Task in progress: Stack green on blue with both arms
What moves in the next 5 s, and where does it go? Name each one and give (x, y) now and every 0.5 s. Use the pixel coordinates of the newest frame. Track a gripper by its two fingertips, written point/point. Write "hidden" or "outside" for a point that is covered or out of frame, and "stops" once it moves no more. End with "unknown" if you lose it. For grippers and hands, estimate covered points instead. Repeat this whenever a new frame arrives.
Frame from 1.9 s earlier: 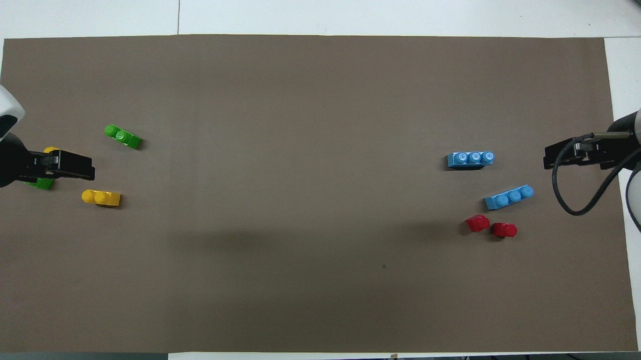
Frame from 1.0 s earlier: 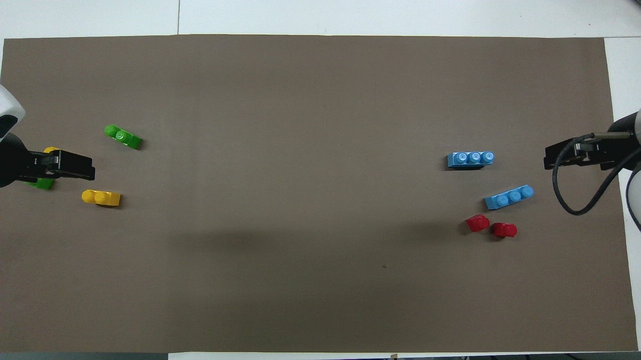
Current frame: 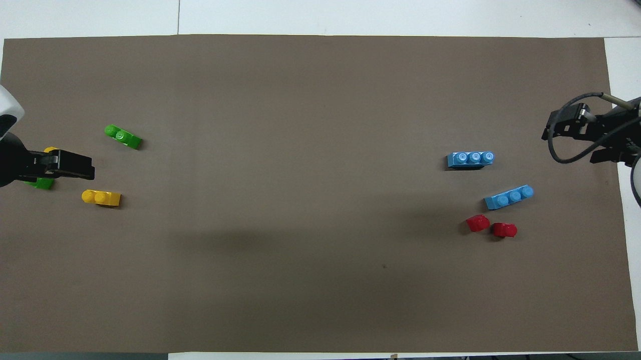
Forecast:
long blue brick: (471, 159) (471, 159) (471, 159) (471, 159) (471, 159) (471, 159) (469, 157) (436, 135) (321, 145) (294, 163) (291, 173)
robot's left gripper: (87, 172)/(33, 175) (86, 172)/(31, 175) (83, 165)/(28, 173) (89, 137)/(46, 163) (91, 120)/(59, 151) (96, 116)/(74, 150) (105, 119)/(88, 153) (107, 114)/(94, 148) (113, 116)/(101, 150) (114, 117)/(104, 150) (116, 123)/(110, 146)
robot's right gripper: (574, 152)/(536, 124) (524, 146)/(514, 103) (507, 168)/(501, 129) (495, 173)/(489, 137) (492, 171)/(487, 136) (489, 176)/(484, 142) (484, 168)/(482, 155) (453, 136)/(452, 122) (337, 154)/(337, 140) (307, 176)/(308, 163) (306, 183)/(307, 170)

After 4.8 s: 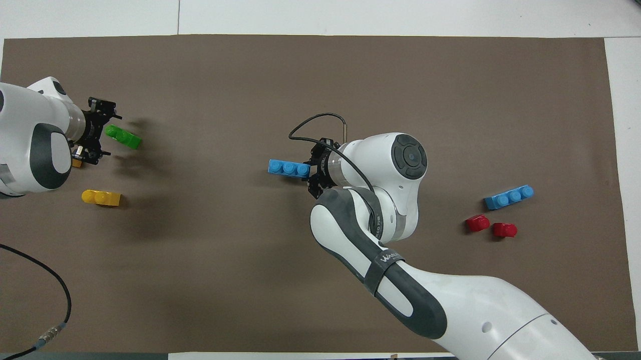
green brick: (123, 137) (121, 137) (121, 134) (194, 150) (256, 165) (277, 175) (283, 175) (287, 177) hidden (288, 175) (288, 175)
robot's left gripper: (115, 119)/(107, 149) (115, 128)/(112, 140) (118, 125)/(114, 138) (178, 132)/(177, 147) (254, 161)/(255, 175) (269, 168)/(271, 181) (277, 170)/(278, 183) (277, 170)/(278, 183) (277, 169)/(279, 183) (253, 140)/(257, 177) (202, 117)/(202, 158)
robot's right gripper: (305, 181)/(306, 168) (309, 187)/(309, 175) (310, 187)/(310, 174) (311, 187)/(311, 174) (311, 186)/(311, 174) (312, 186)/(312, 173) (312, 185)/(312, 173) (312, 185)/(312, 173) (312, 185)/(312, 173) (313, 187)/(314, 168) (331, 179)/(332, 144)

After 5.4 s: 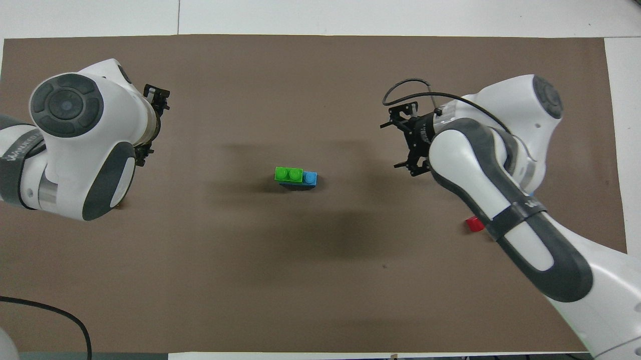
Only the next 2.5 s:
robot's left gripper: (161, 107)/(147, 147) (129, 112)/(92, 140) (104, 131)/(53, 144) (97, 144)/(43, 152) stops
robot's right gripper: (396, 163)/(384, 127) (508, 168)/(475, 143) (579, 171)/(530, 162) (605, 174)/(551, 171) stops

